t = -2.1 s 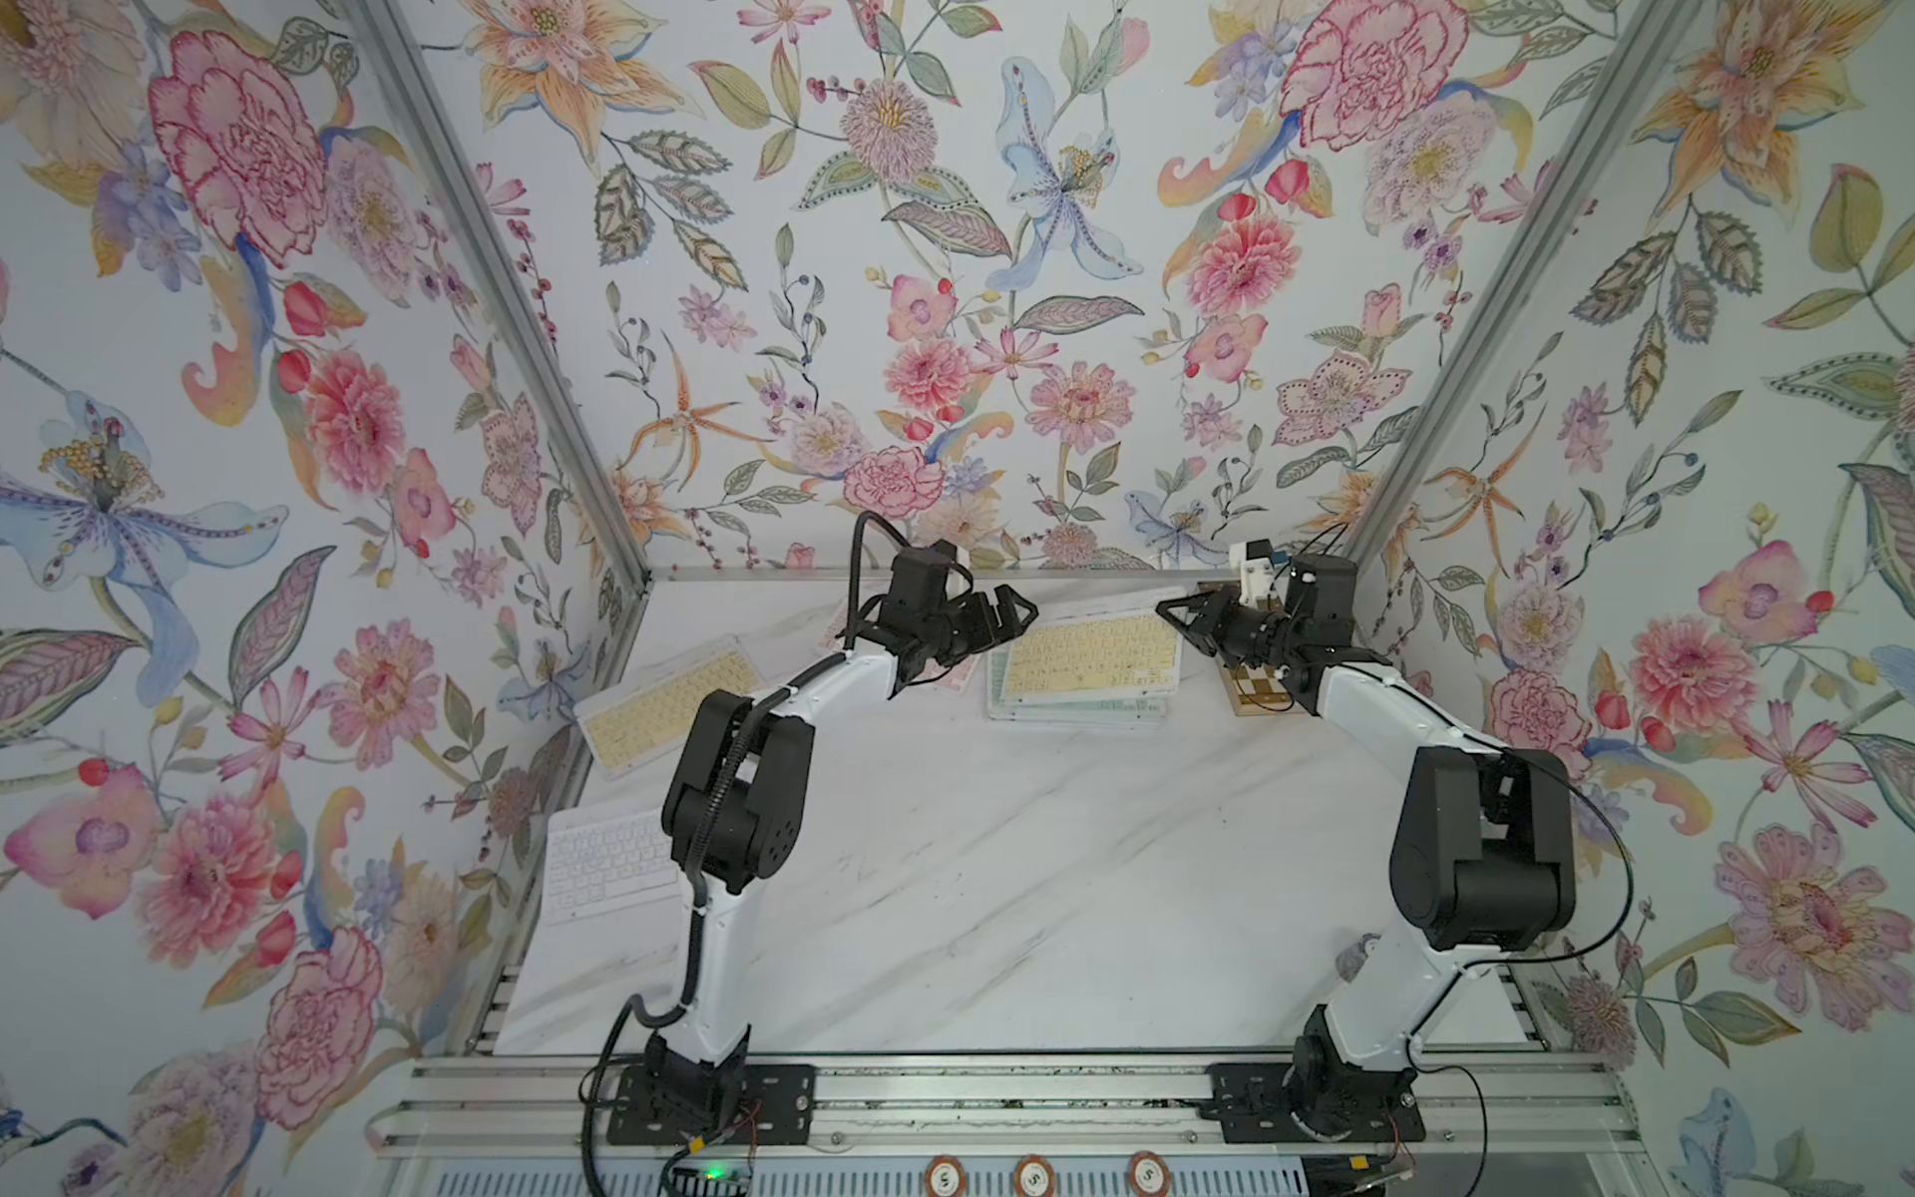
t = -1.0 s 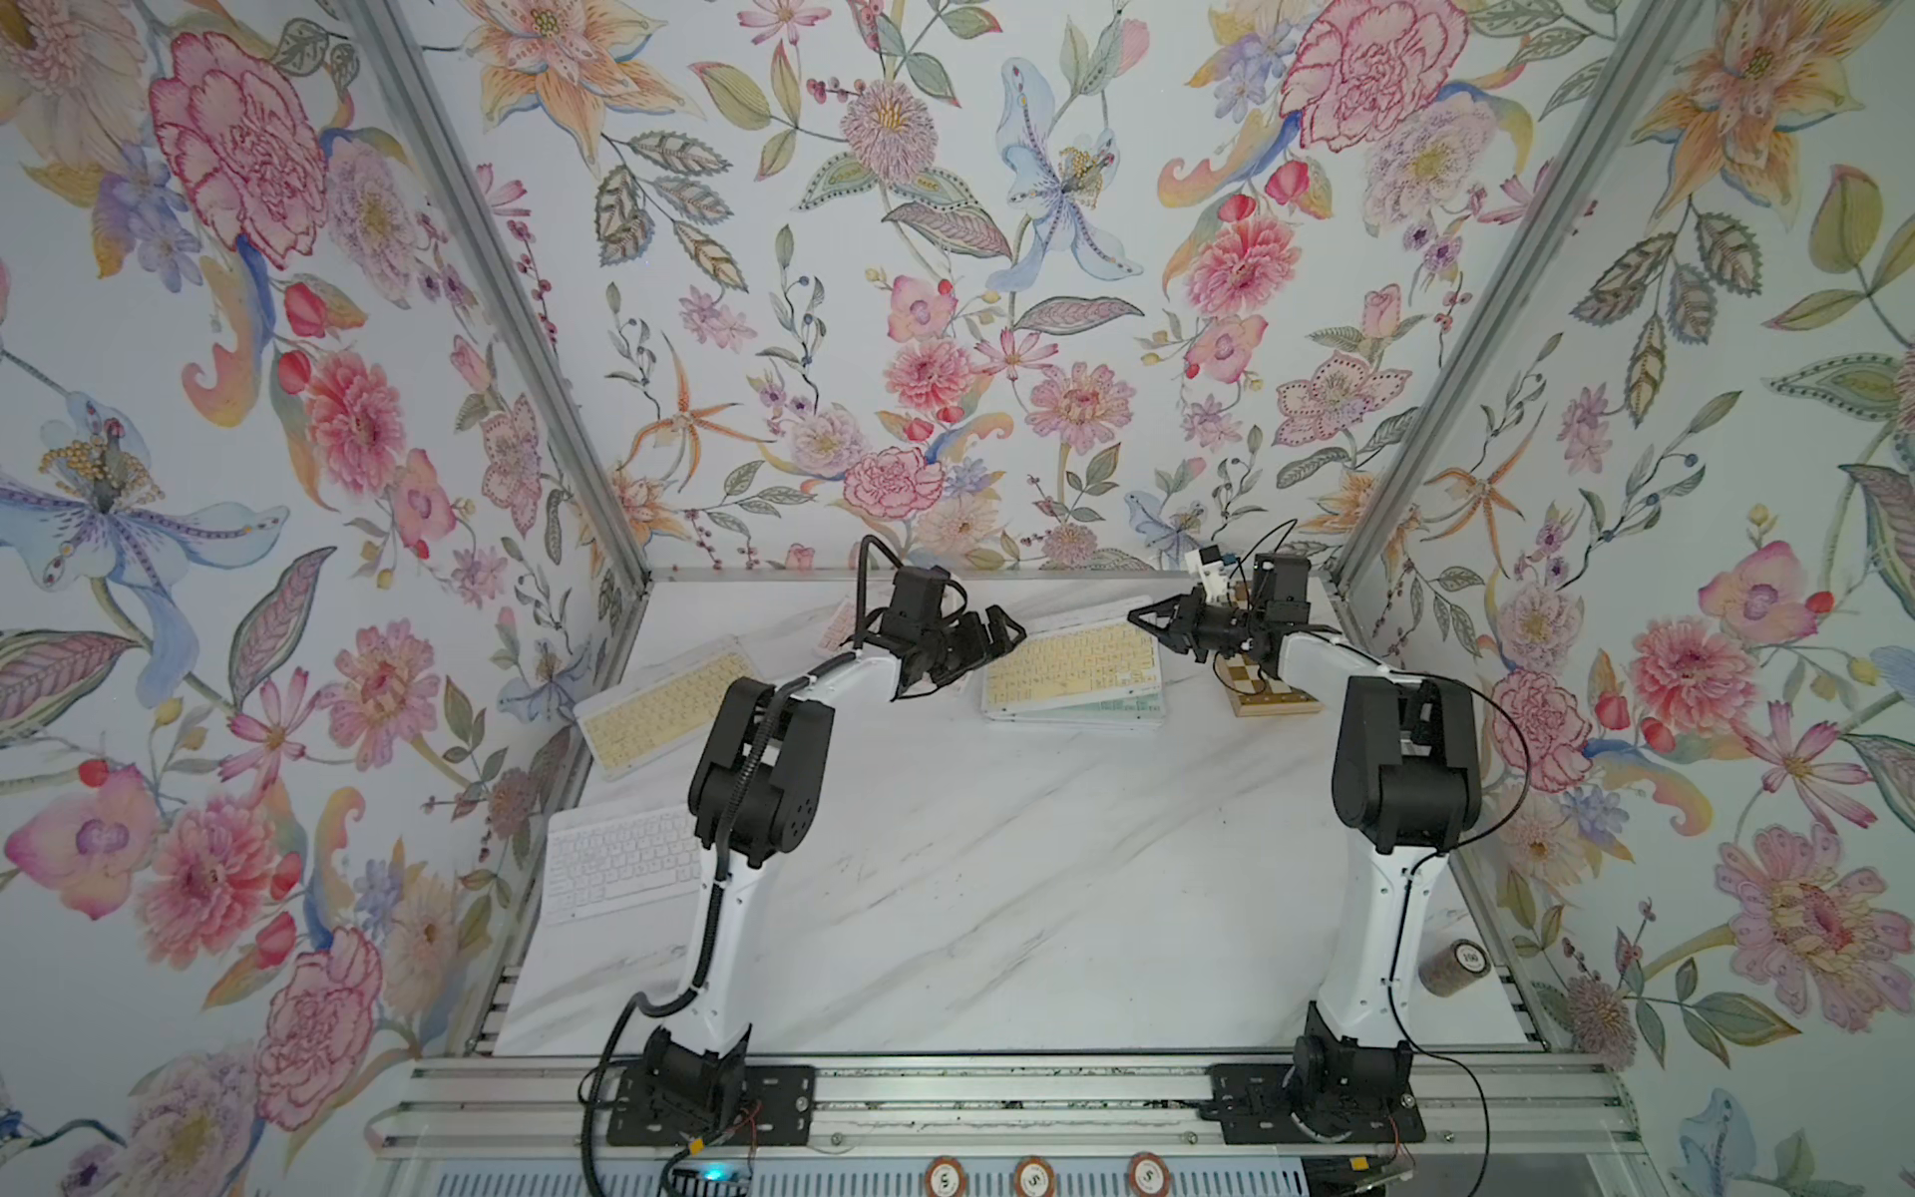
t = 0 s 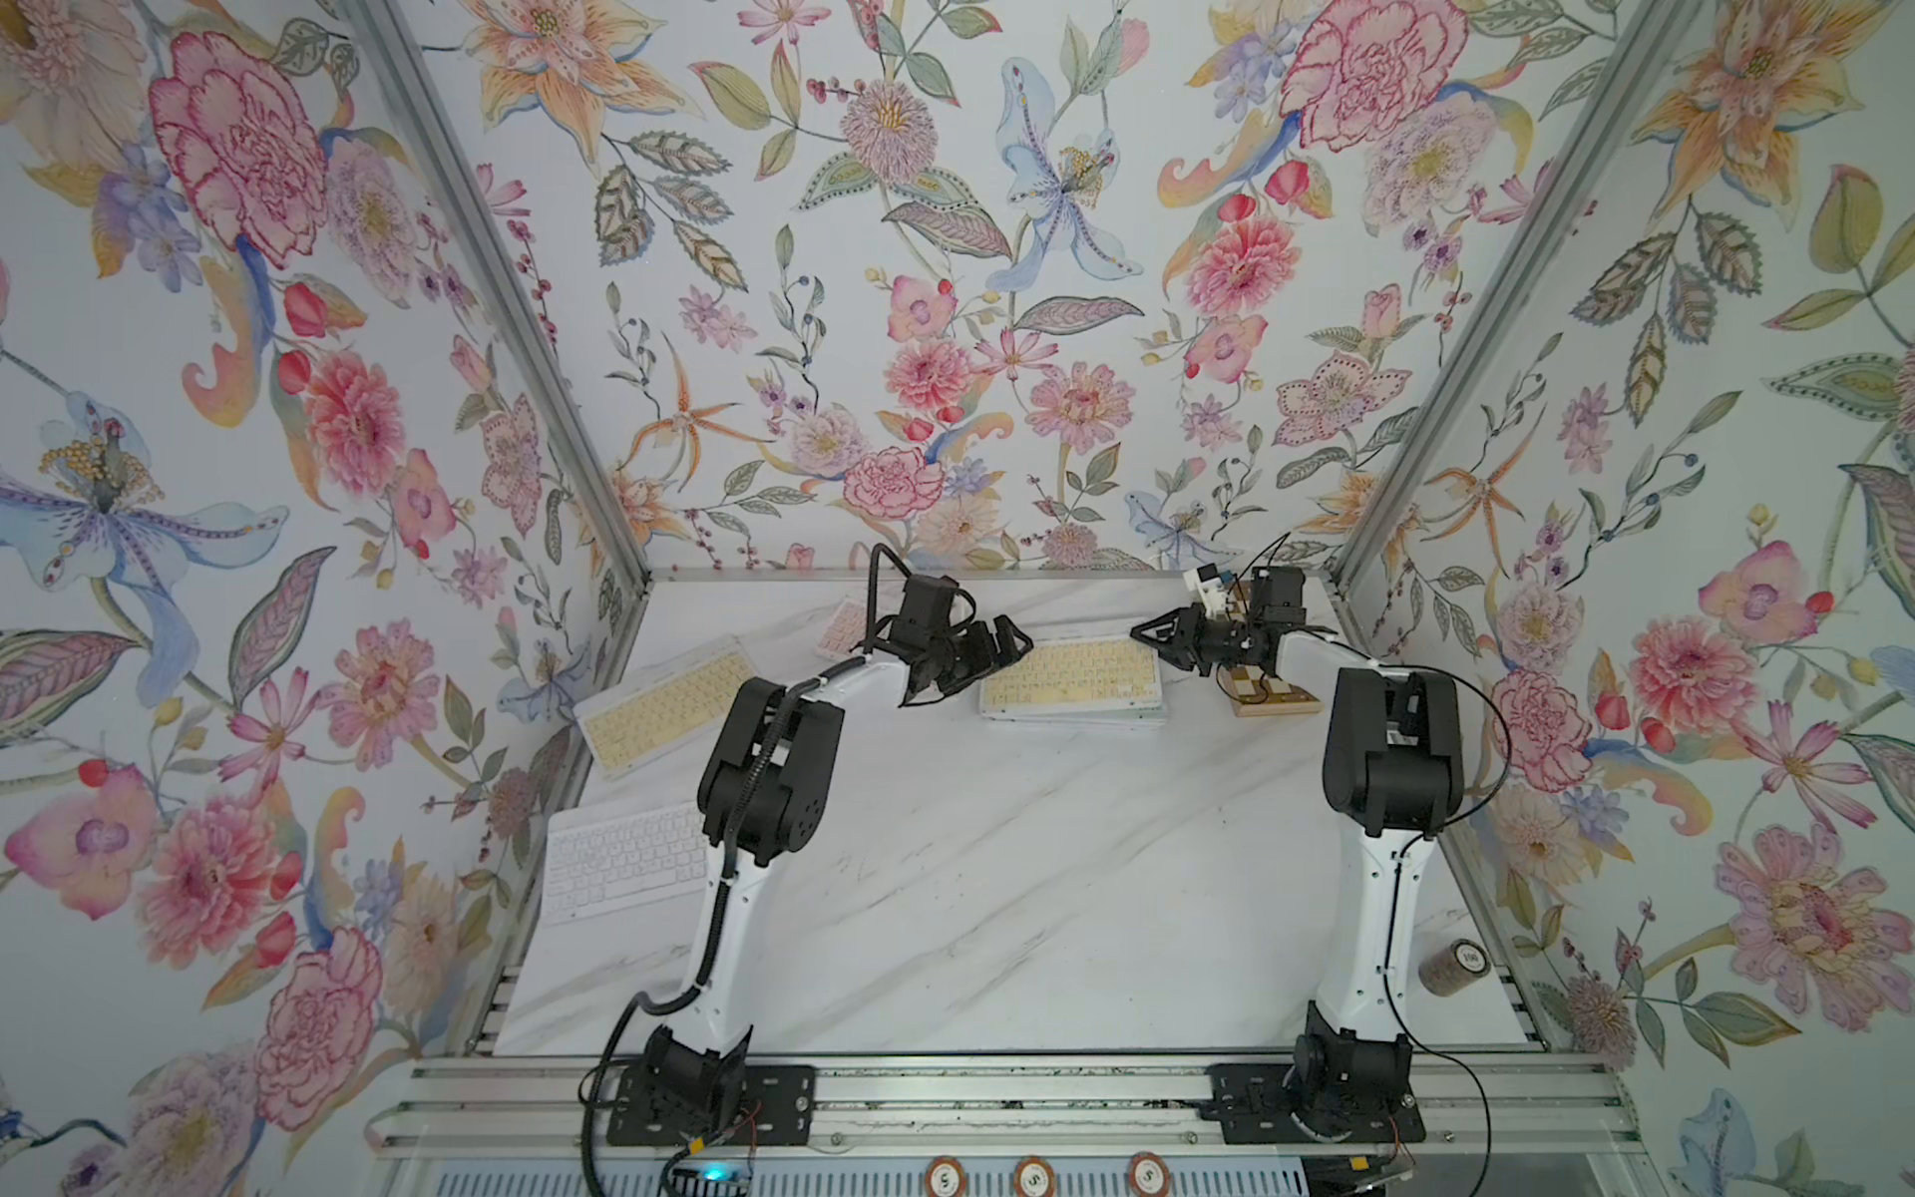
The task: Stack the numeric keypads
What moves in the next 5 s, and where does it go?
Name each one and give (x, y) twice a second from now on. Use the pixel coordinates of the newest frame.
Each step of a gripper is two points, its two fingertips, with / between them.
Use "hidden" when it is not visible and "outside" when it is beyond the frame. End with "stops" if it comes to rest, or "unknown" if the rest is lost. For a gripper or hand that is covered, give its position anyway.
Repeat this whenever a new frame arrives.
robot's left gripper: (984, 669)/(1031, 643) (985, 670)/(1032, 645) (984, 680)/(1031, 655) (983, 680)/(1031, 655) (988, 680)/(1036, 654) (991, 678)/(1040, 652) (992, 677)/(1042, 651) (982, 666)/(1034, 644) (964, 712)/(1016, 688) (981, 713)/(1030, 687) (987, 713)/(1036, 686)
robot's right gripper: (1133, 631)/(1137, 639) (1137, 629)/(1154, 650) (1147, 627)/(1191, 656) (1107, 670)/(1161, 692) (1101, 675)/(1157, 696) (1100, 675)/(1156, 696) (1099, 675)/(1154, 696) (1117, 667)/(1171, 692) (1121, 743)/(1183, 761) (1133, 734)/(1198, 751) (1134, 728)/(1198, 746)

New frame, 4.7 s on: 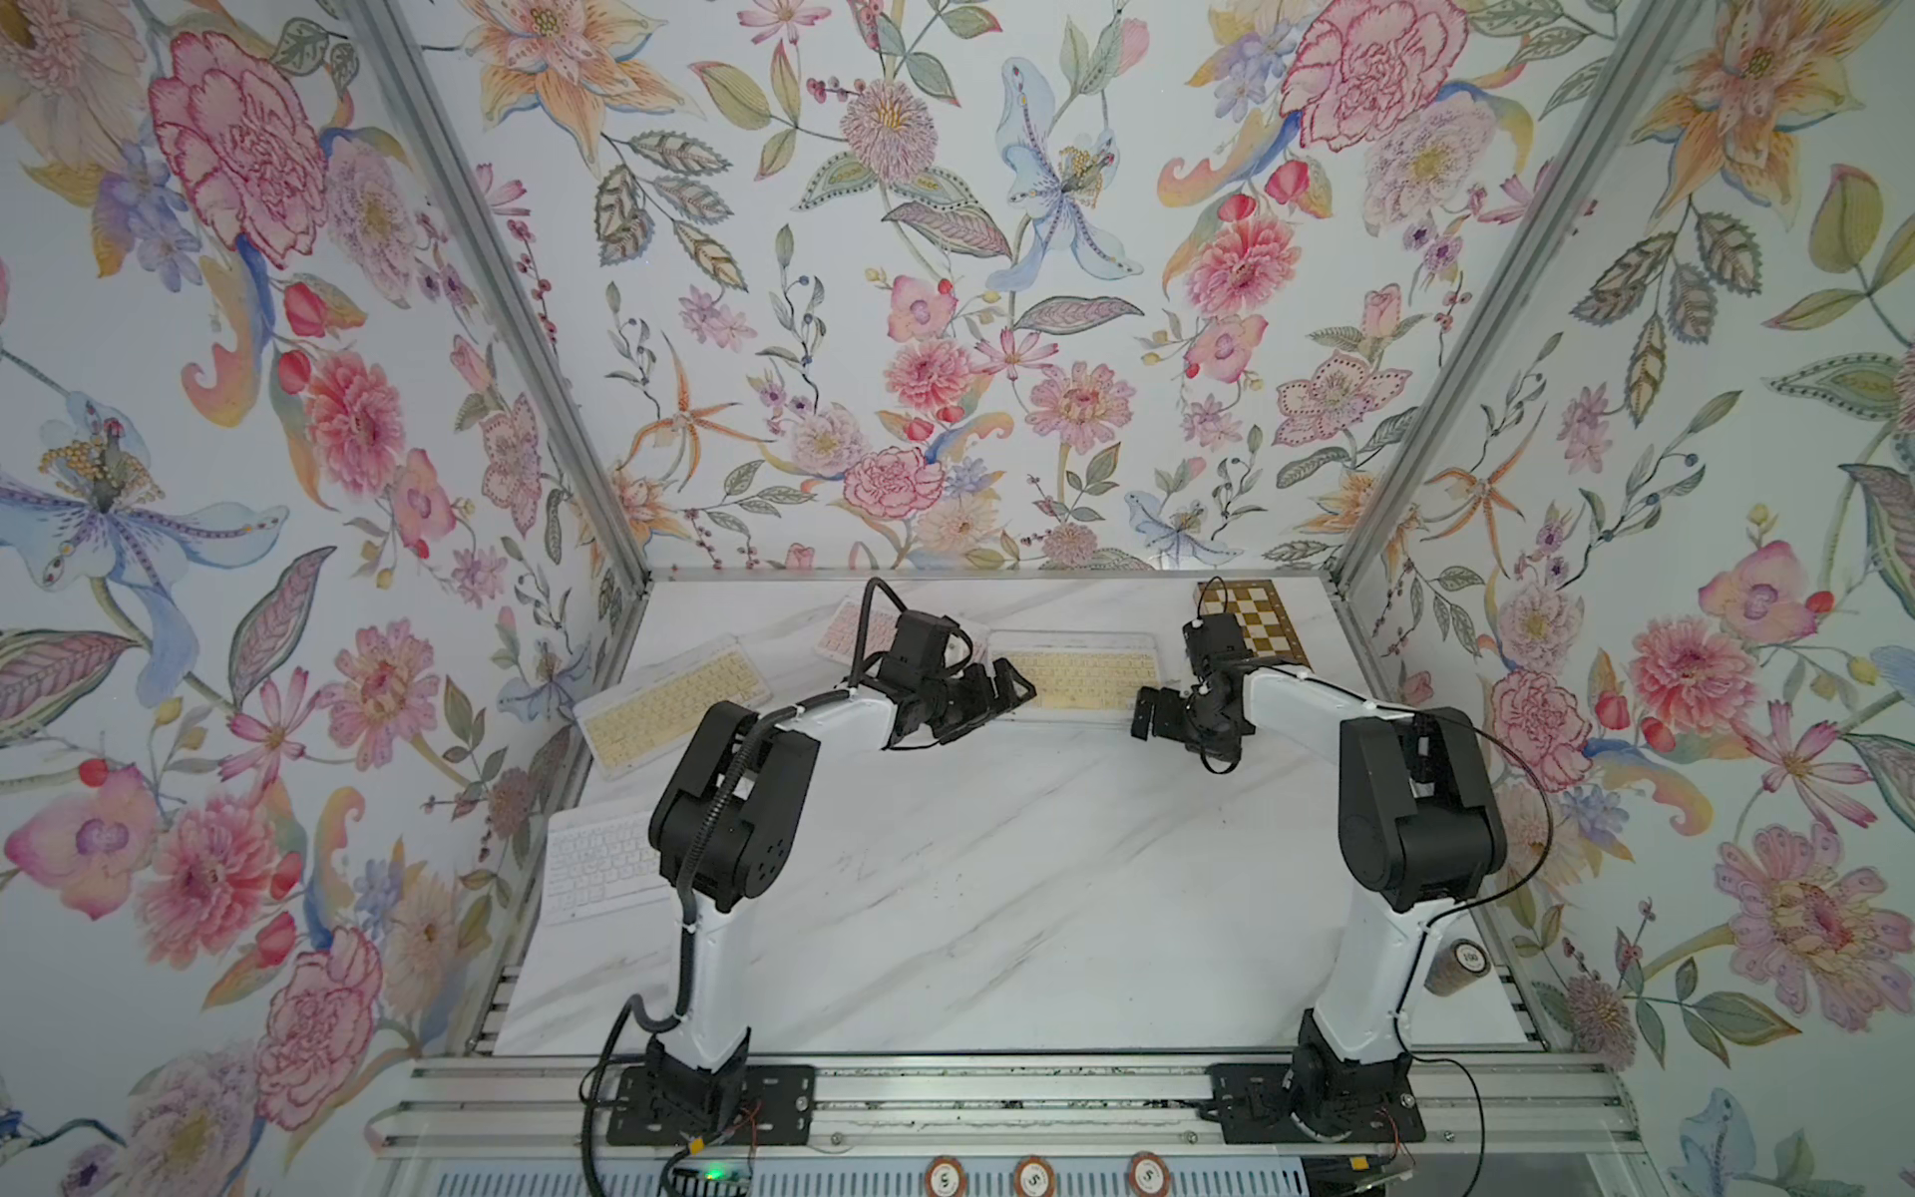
white keyboard: (649, 853) (649, 853) (649, 853) (649, 853) (649, 853) (649, 853) (649, 853) (649, 853) (653, 850) (658, 847) (853, 802)
robot's left gripper: (985, 717)/(1034, 691) (990, 714)/(1038, 687) (1017, 735)/(1059, 701) (1020, 733)/(1062, 699) (1018, 727)/(1060, 693) (1014, 727)/(1056, 693) (991, 738)/(1039, 711) (797, 736)/(866, 724) (711, 831)/(781, 805) (751, 807)/(818, 782) (902, 794)/(963, 774)
robot's right gripper: (1135, 730)/(1199, 747) (1133, 728)/(1197, 746) (1125, 731)/(1188, 749) (1124, 733)/(1187, 752) (1123, 733)/(1185, 752) (1123, 732)/(1185, 752) (1113, 739)/(1174, 759) (1001, 757)/(1057, 763) (934, 774)/(989, 773) (970, 759)/(1025, 766) (1045, 739)/(1099, 756)

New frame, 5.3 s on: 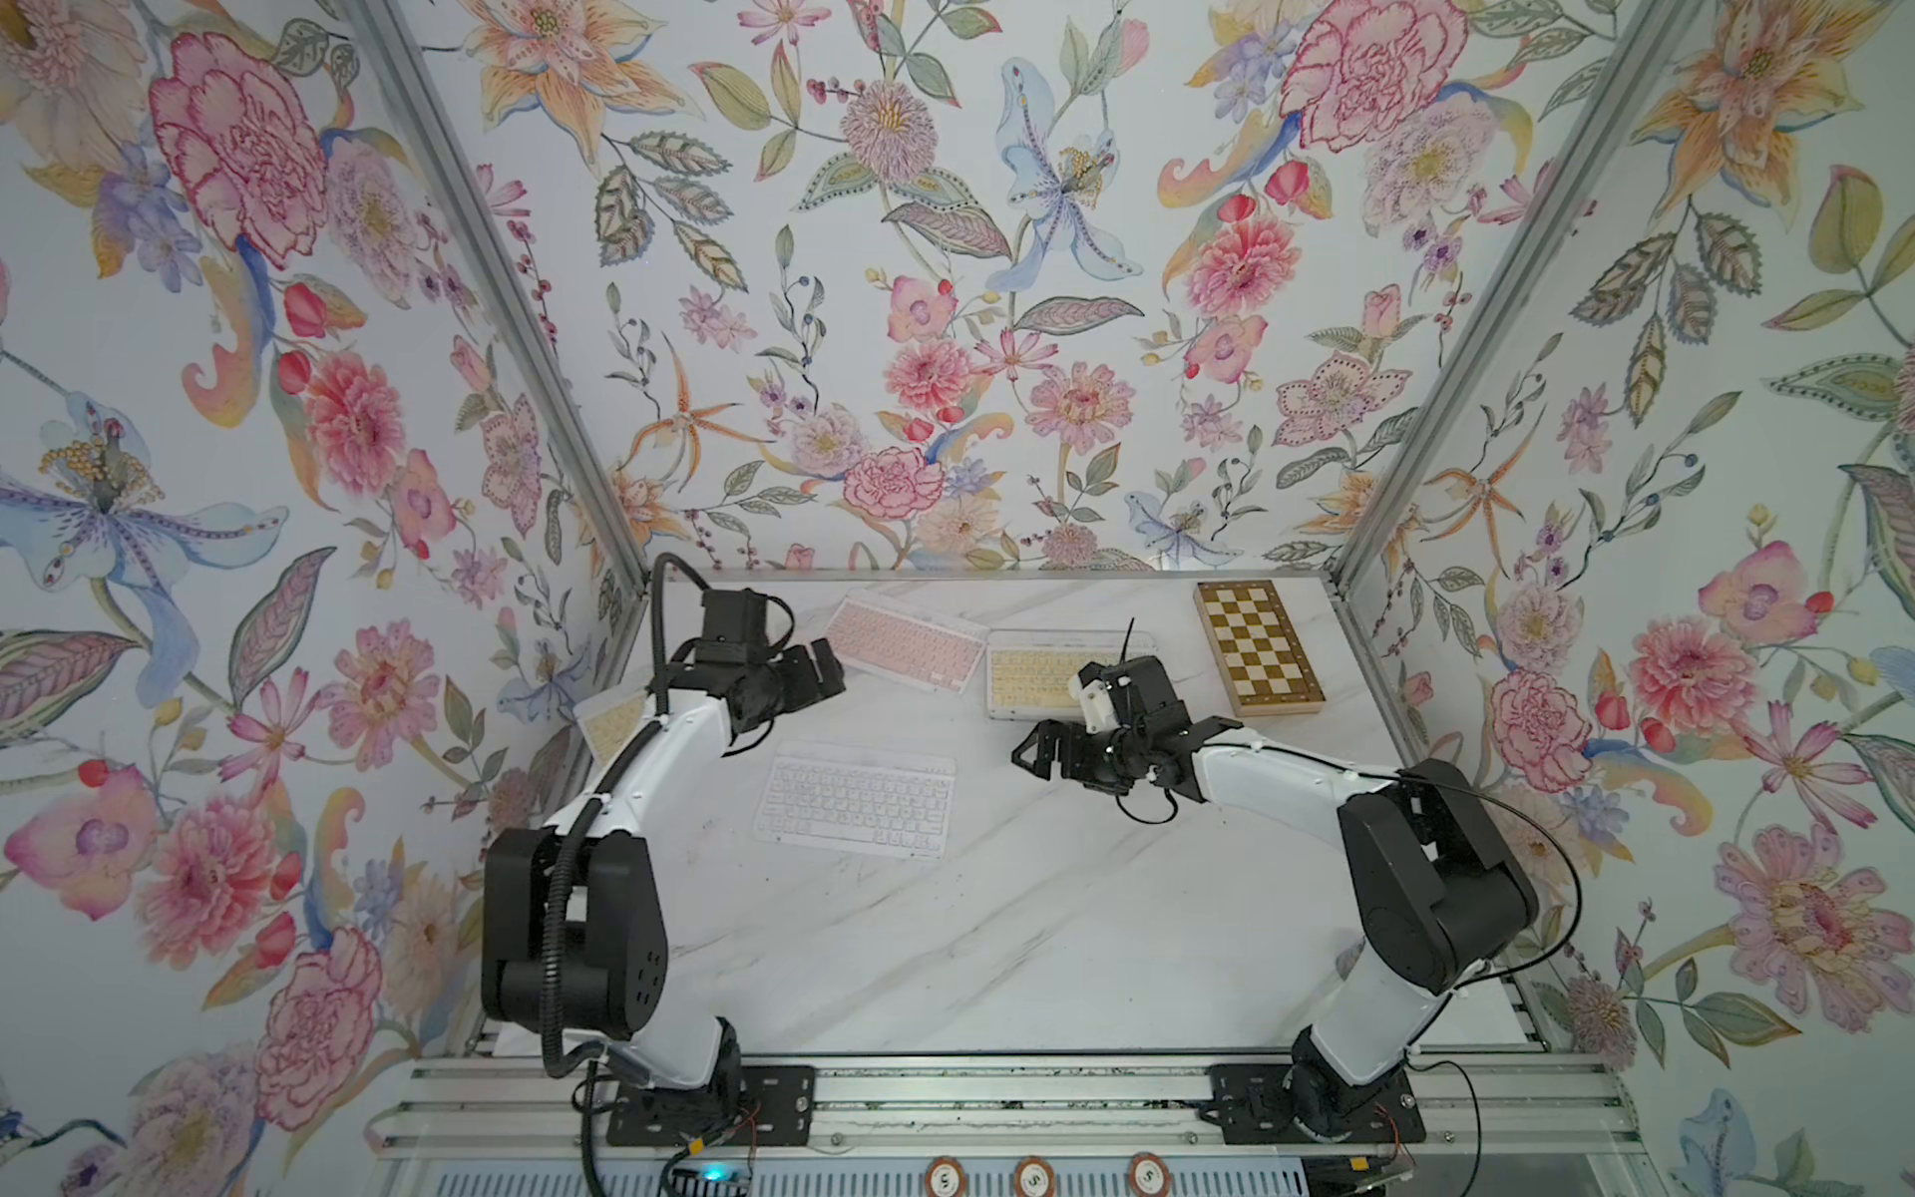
white keyboard: (859, 802) (856, 805) (928, 802) (1009, 799) (1014, 802) (1014, 800) (1014, 799) (1012, 799) (1009, 799) (1005, 795) (1002, 778)
robot's left gripper: (779, 700)/(844, 673) (748, 800)/(810, 766) (831, 777)/(892, 755) (913, 760)/(969, 740) (918, 759)/(974, 739) (919, 759)/(975, 739) (921, 759)/(976, 739) (922, 759)/(977, 740) (923, 759)/(978, 739) (922, 756)/(976, 737) (916, 755)/(964, 726)
robot's right gripper: (1014, 758)/(1068, 771) (945, 787)/(996, 800) (971, 773)/(1016, 796) (1086, 757)/(1124, 795) (1086, 753)/(1113, 796) (1086, 746)/(1108, 790) (1088, 742)/(1110, 785) (1092, 737)/(1113, 779) (1089, 732)/(1108, 775) (1088, 728)/(1102, 774) (1078, 675)/(1093, 718)

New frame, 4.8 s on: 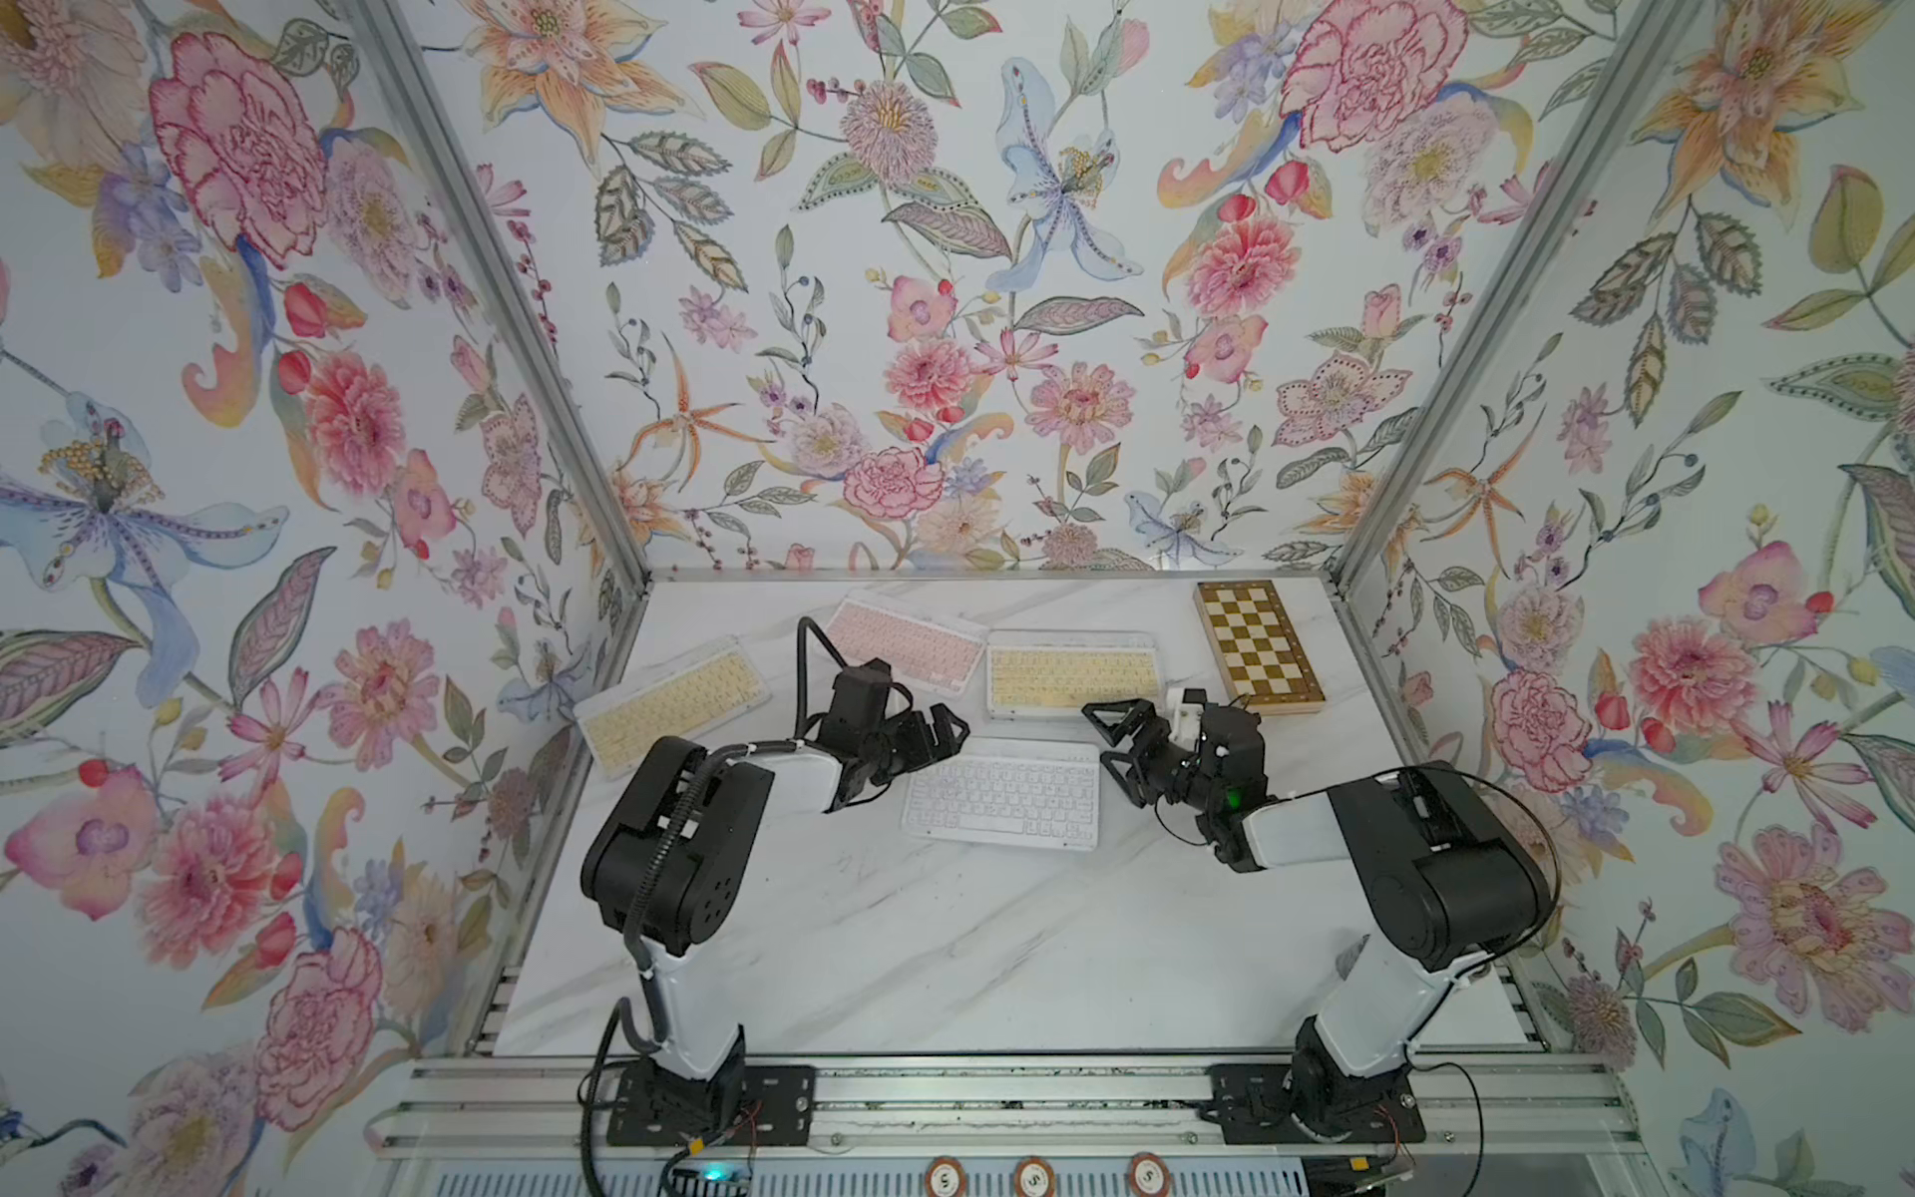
white keyboard: (1002, 793) (1002, 760) (976, 768) (949, 776) (928, 781) (914, 783) (900, 784) (899, 771) (957, 713) (1043, 655) (1059, 655)
robot's left gripper: (918, 755)/(970, 732) (912, 765)/(951, 726) (920, 764)/(947, 718) (924, 751)/(950, 706) (924, 751)/(950, 706) (918, 752)/(943, 707) (905, 749)/(928, 703) (888, 742)/(911, 696) (885, 671)/(925, 634) (945, 630)/(988, 600) (968, 625)/(1014, 599)
robot's right gripper: (1083, 709)/(1099, 755) (1062, 647)/(1077, 686) (1019, 650)/(1022, 693) (998, 665)/(1009, 723) (958, 692)/(980, 758) (946, 711)/(969, 762) (950, 717)/(966, 743) (958, 730)/(962, 736) (1020, 657)/(1022, 659) (1125, 616)/(1127, 617) (1149, 611)/(1151, 613)

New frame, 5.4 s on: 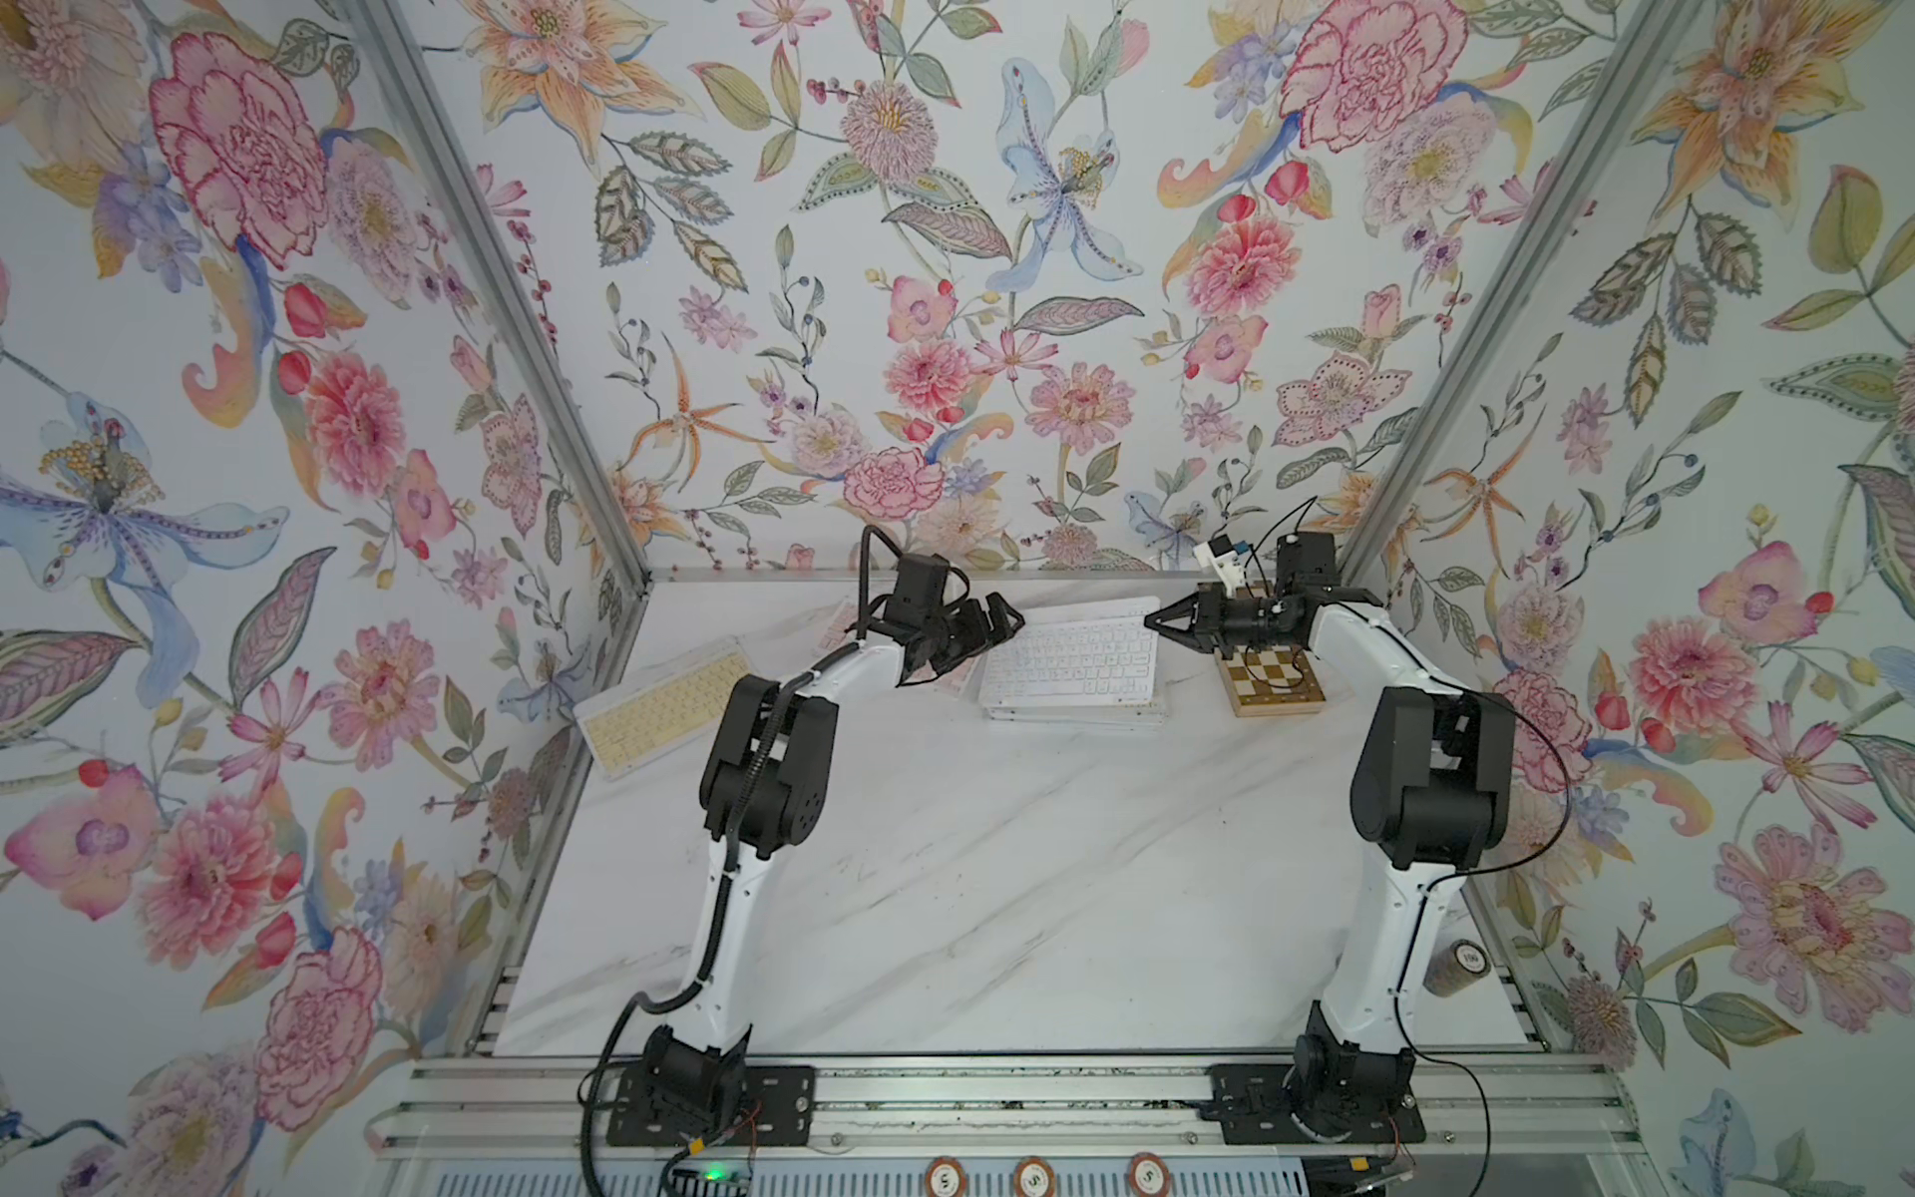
robot's left gripper: (975, 646)/(1022, 620) (980, 649)/(1029, 623) (977, 652)/(1026, 628) (950, 656)/(1003, 635) (950, 657)/(1002, 636) (962, 667)/(1015, 647) (965, 683)/(1019, 664) (979, 682)/(1034, 665) (987, 686)/(1043, 669) (974, 679)/(1032, 665) (729, 630)/(794, 609)
robot's right gripper: (1147, 621)/(1148, 623) (1147, 626)/(1150, 630) (1148, 632)/(1151, 637) (1154, 630)/(1163, 642) (1127, 683)/(1177, 709) (1101, 764)/(1169, 769) (1117, 755)/(1185, 766) (1131, 741)/(1197, 760) (1134, 729)/(1198, 751) (1130, 729)/(1193, 751) (965, 704)/(1023, 706)

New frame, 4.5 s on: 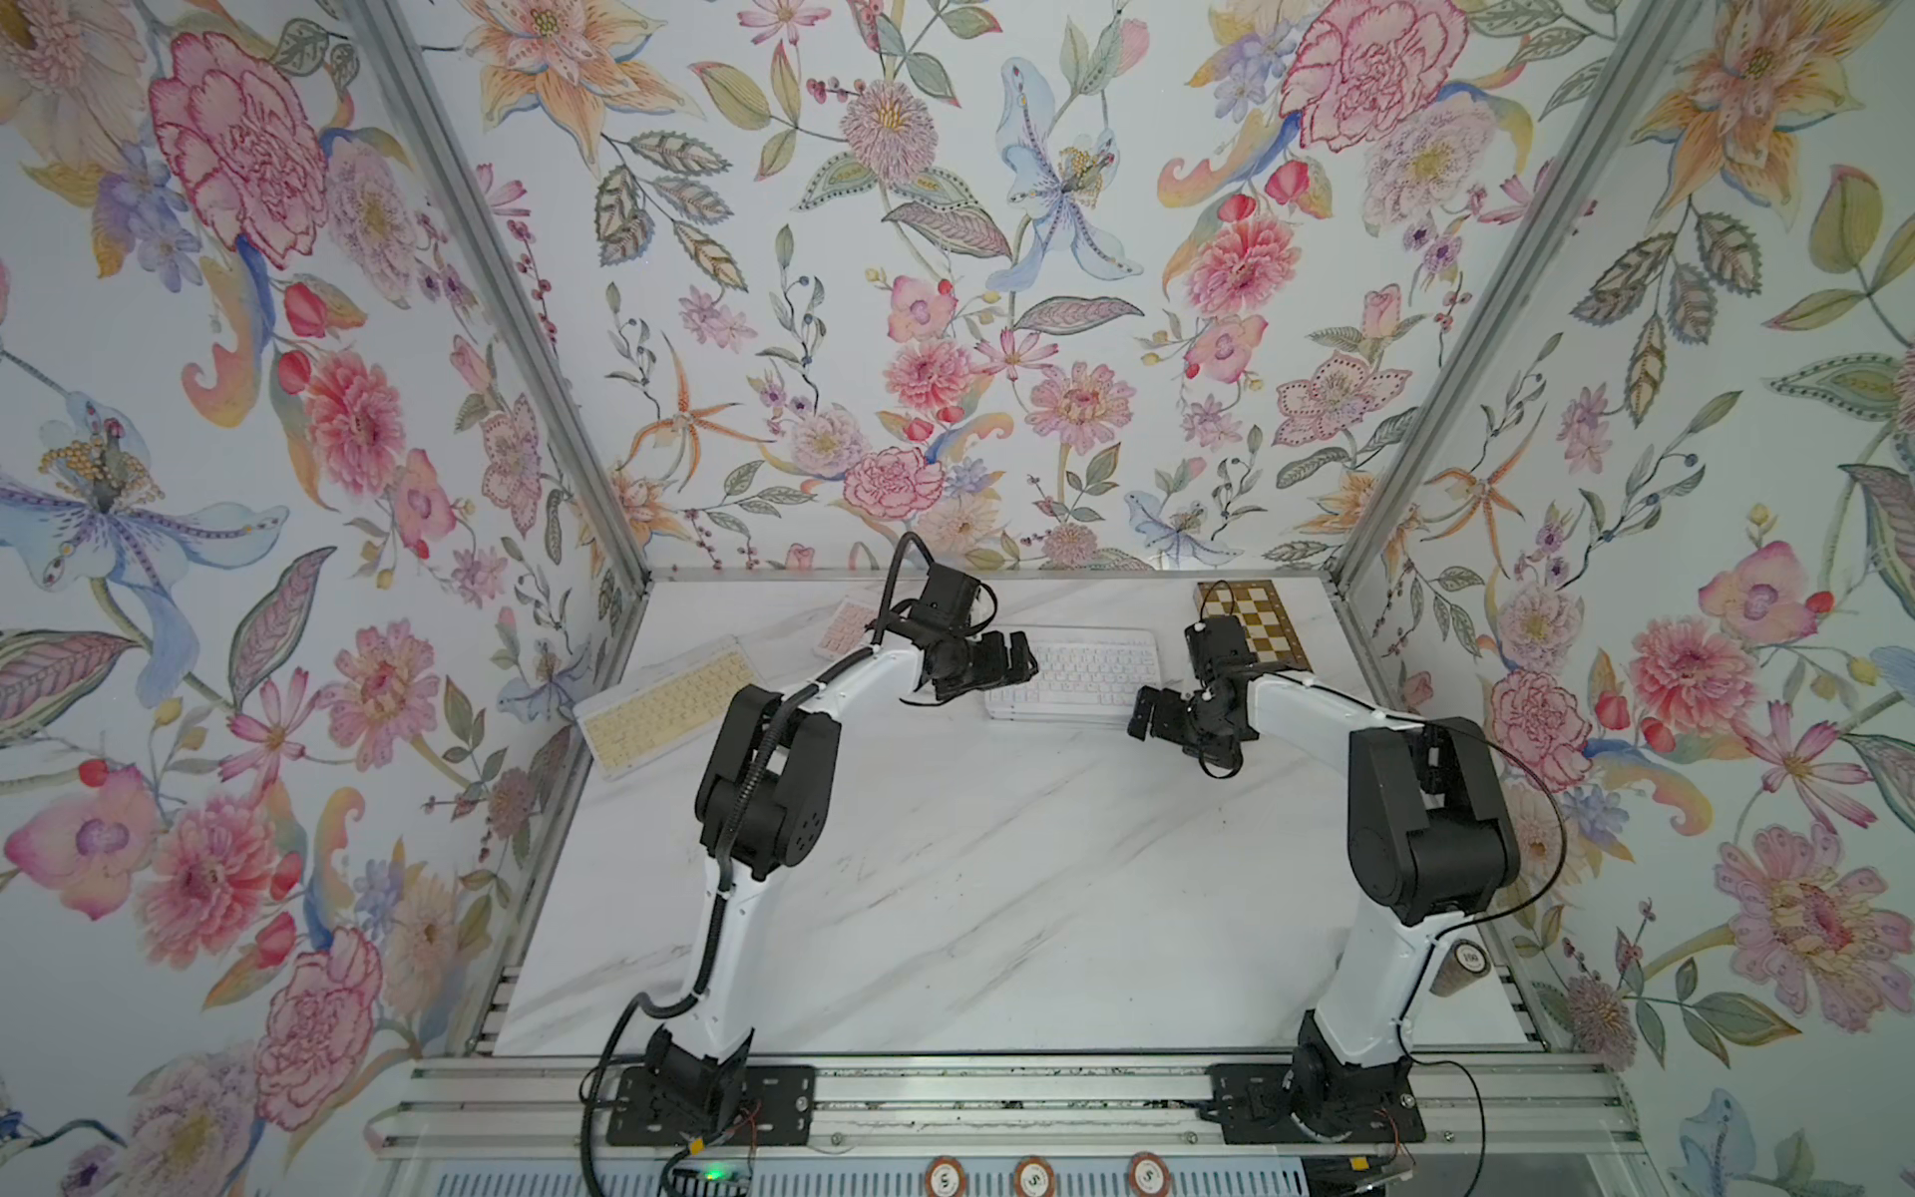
yellow keyboard: (670, 706) (670, 706) (670, 706) (684, 708) (754, 735) (844, 769) (844, 769) (844, 769) (845, 768) (853, 765) (868, 763)
robot's left gripper: (974, 679)/(1032, 665) (729, 630)/(793, 609) (729, 671)/(789, 650) (753, 691)/(812, 668) (868, 763)/(924, 739) (761, 611)/(823, 586) (756, 716)/(813, 689) (774, 719)/(830, 694) (778, 722)/(834, 697) (781, 723)/(834, 697) (789, 732)/(835, 695)
robot's right gripper: (1130, 729)/(1193, 751) (965, 704)/(1022, 706) (921, 705)/(976, 704) (974, 691)/(1028, 698) (1013, 691)/(1066, 704) (963, 756)/(1016, 768) (930, 751)/(971, 778) (923, 733)/(955, 765) (920, 723)/(949, 758) (919, 723)/(949, 754) (928, 708)/(962, 738)

